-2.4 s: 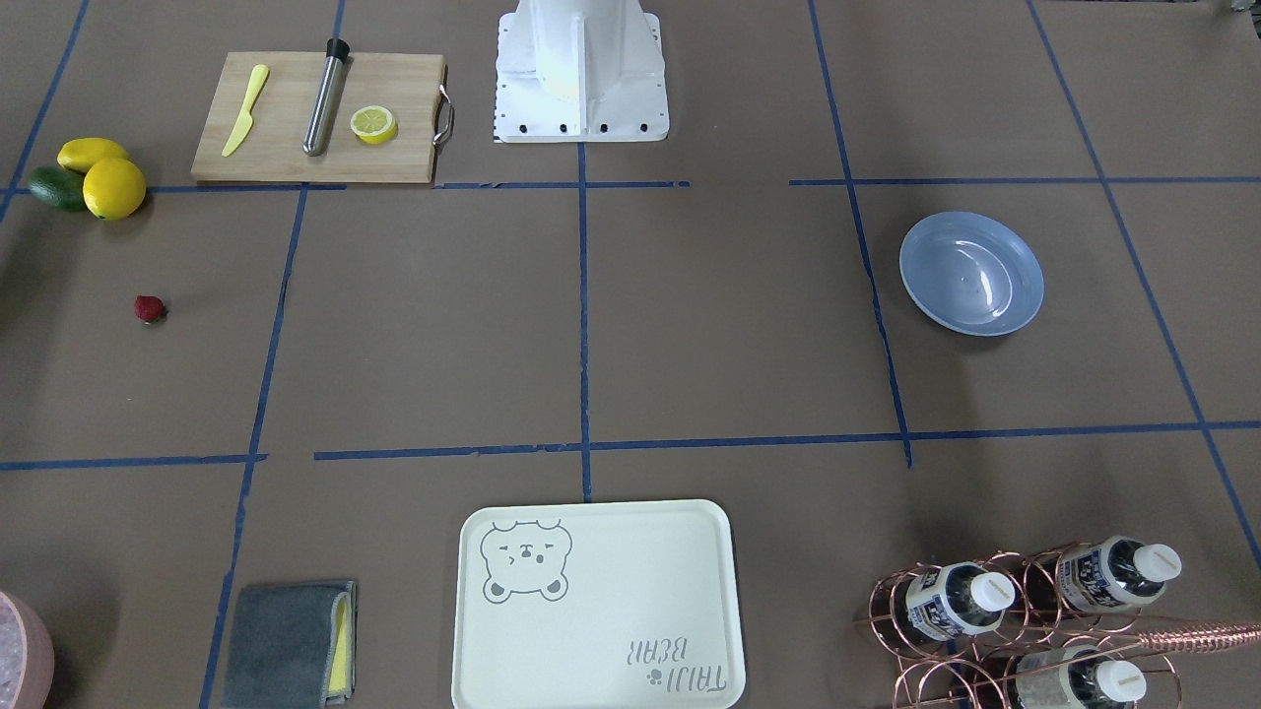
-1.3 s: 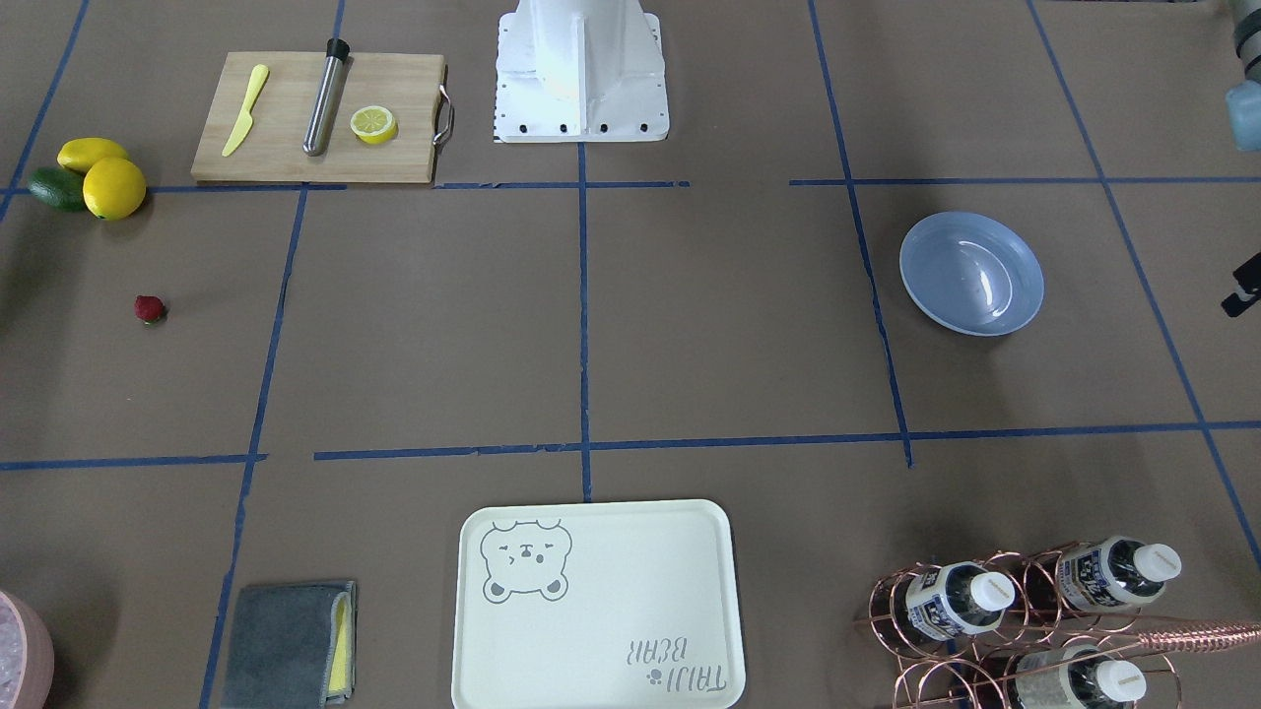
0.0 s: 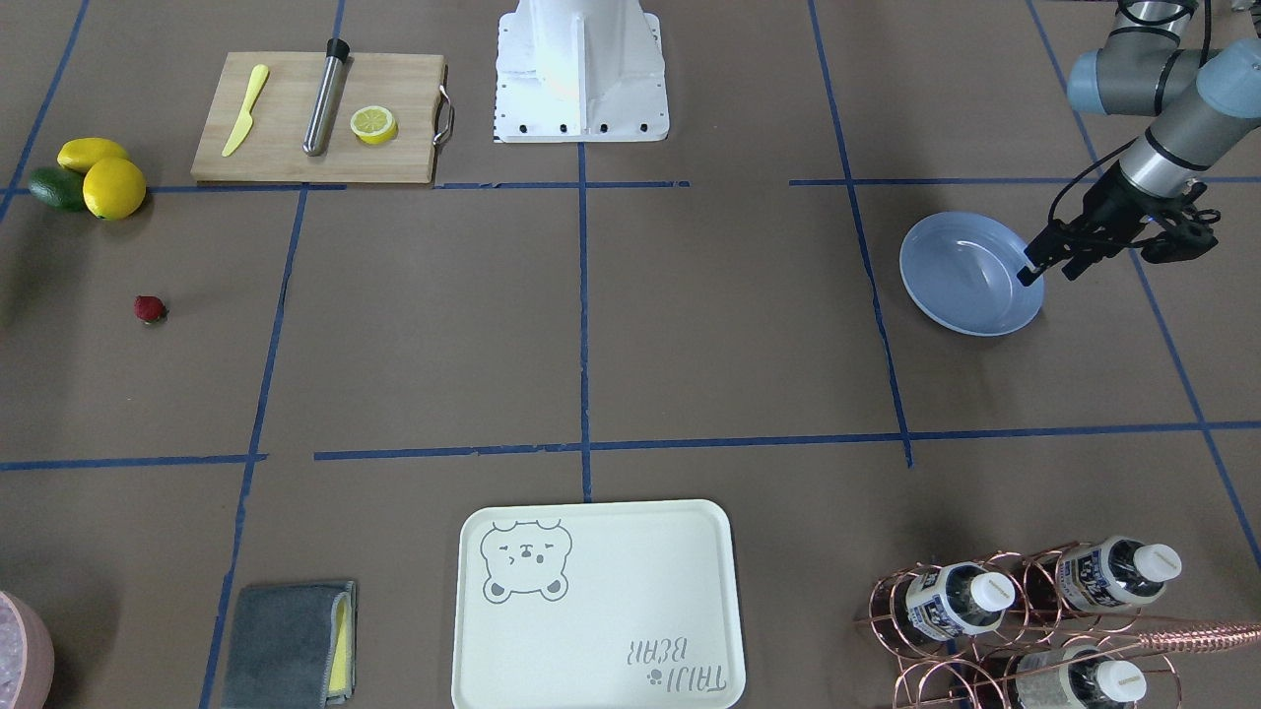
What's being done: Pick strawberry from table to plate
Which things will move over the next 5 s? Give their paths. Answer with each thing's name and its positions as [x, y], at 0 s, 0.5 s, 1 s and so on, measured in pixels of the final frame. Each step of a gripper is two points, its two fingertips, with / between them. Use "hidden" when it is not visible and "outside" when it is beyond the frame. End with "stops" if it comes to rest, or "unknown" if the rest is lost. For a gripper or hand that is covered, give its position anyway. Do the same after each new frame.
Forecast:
light blue plate: [971, 274] [969, 274] [966, 274] [965, 274] [965, 274] [964, 275] [962, 284] [972, 293] [965, 302] [816, 310] [666, 318]
robot's left gripper: [1065, 277]/[1022, 281] [1053, 279]/[1014, 283] [1036, 286]/[1027, 287] [1041, 284]/[1019, 286] [1037, 282]/[1010, 284] [1028, 283]/[1010, 285] [1021, 275]/[1017, 275] [1079, 251]/[1076, 251] [1032, 295]/[1030, 295] [846, 313]/[844, 314] [724, 291]/[722, 292]

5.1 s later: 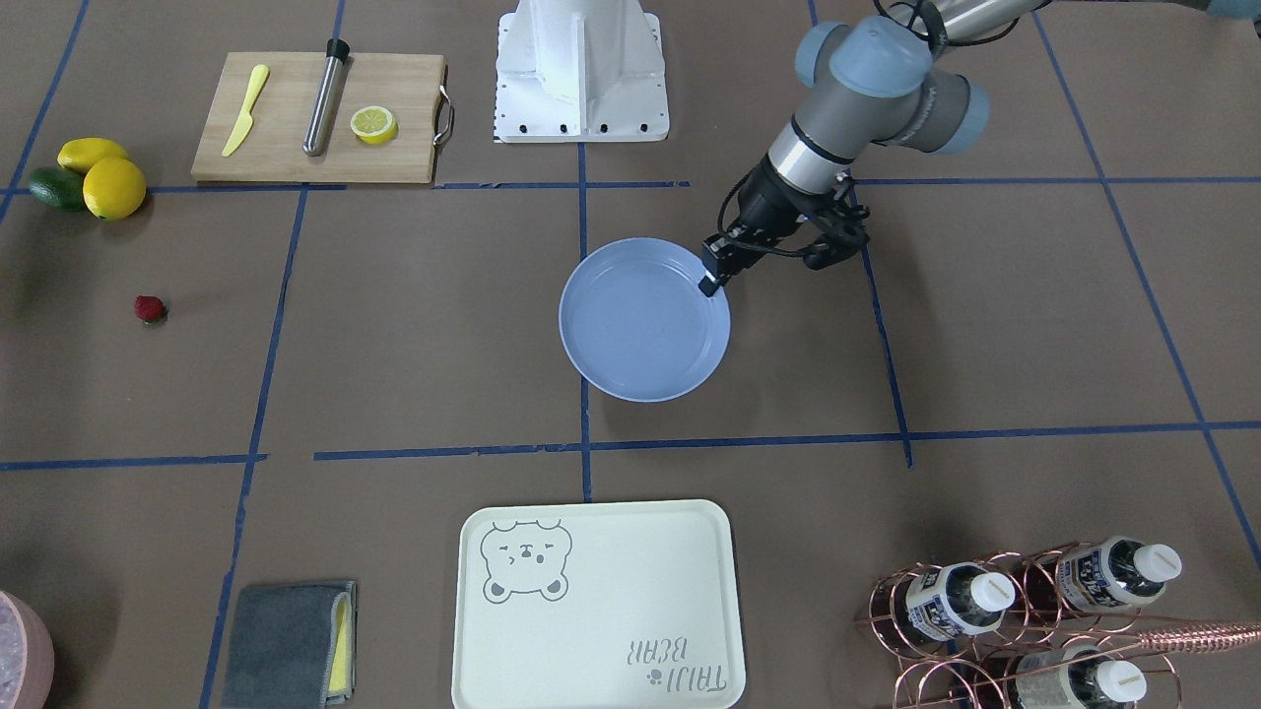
light blue plate: [644, 319] [615, 309] [595, 303] [595, 309] stops
robot's left gripper: [710, 289]/[707, 289] [662, 274]/[659, 275] [674, 261]/[650, 269] [739, 264]/[688, 281] [830, 298]/[776, 316] [887, 315]/[824, 325] [1021, 323]/[946, 322] [1096, 322]/[1016, 320] stops
robot's right gripper: outside outside outside outside [84, 322]/[8, 330] [158, 317]/[86, 324] [158, 305]/[89, 312] [179, 309]/[111, 315] [188, 308]/[123, 314] [180, 310]/[139, 314] [175, 313]/[152, 316]

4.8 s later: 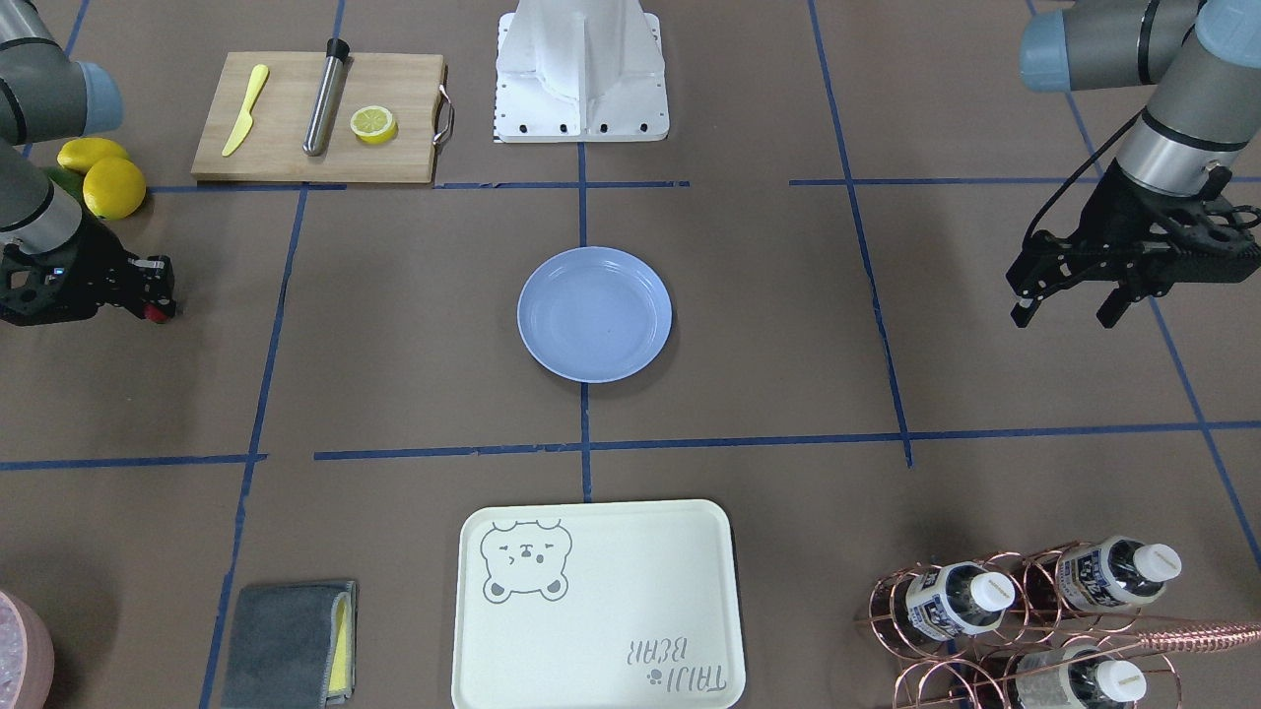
red strawberry: [158, 311] [166, 309] [277, 313] [380, 317] hidden hidden hidden hidden hidden hidden hidden
robot's left gripper: [1100, 323]/[1020, 321] [1107, 325]/[1026, 322] [1206, 334]/[1113, 327] outside/[1203, 336] outside/[1228, 323] stops
robot's right gripper: [174, 313]/[150, 315] [182, 310]/[158, 313] [269, 332]/[244, 337] [429, 314]/[403, 318] [574, 317]/[549, 317] [627, 330]/[603, 328] [626, 325]/[604, 323] [608, 323]/[585, 321] [594, 315]/[570, 313] [621, 311]/[554, 306] [548, 315]/[468, 314]

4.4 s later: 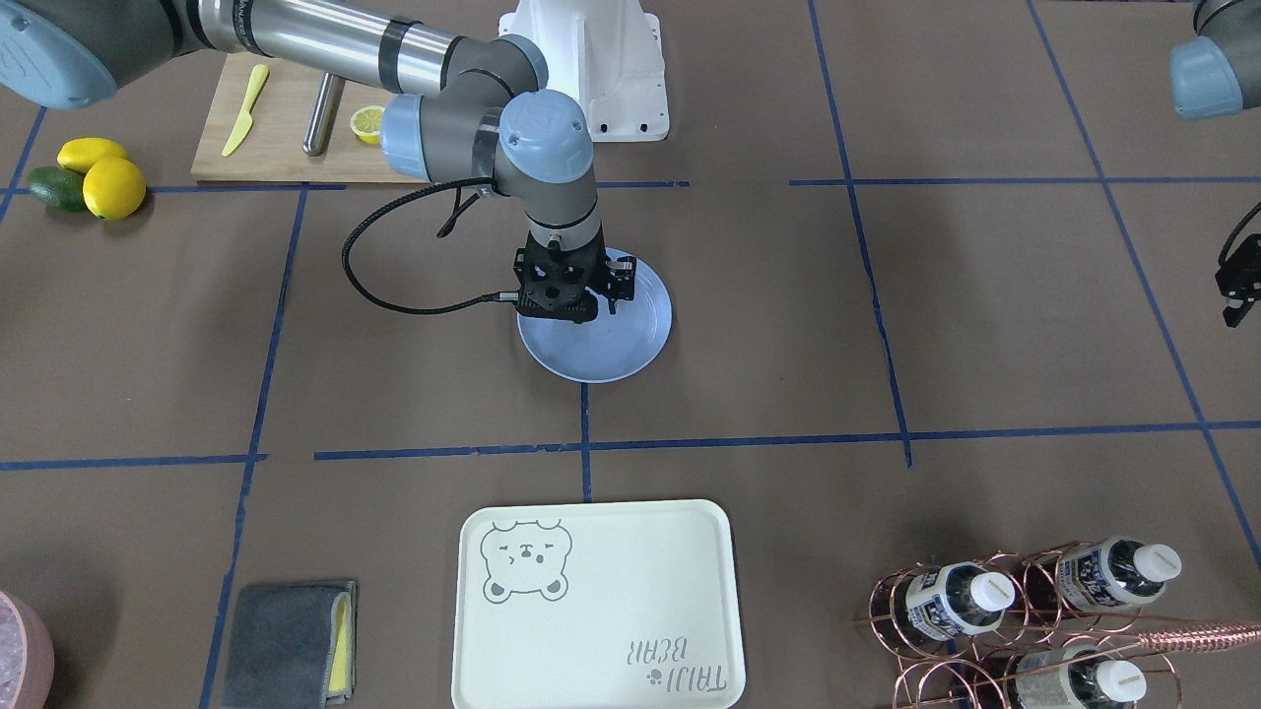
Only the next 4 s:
robot's left gripper: outside/[1233, 322] outside/[1232, 321] outside/[1229, 314] outside outside outside outside outside outside
robot's right gripper: [617, 311]/[556, 306] [587, 314]/[512, 310] [352, 329]/[258, 341] [33, 335]/outside outside outside outside outside outside

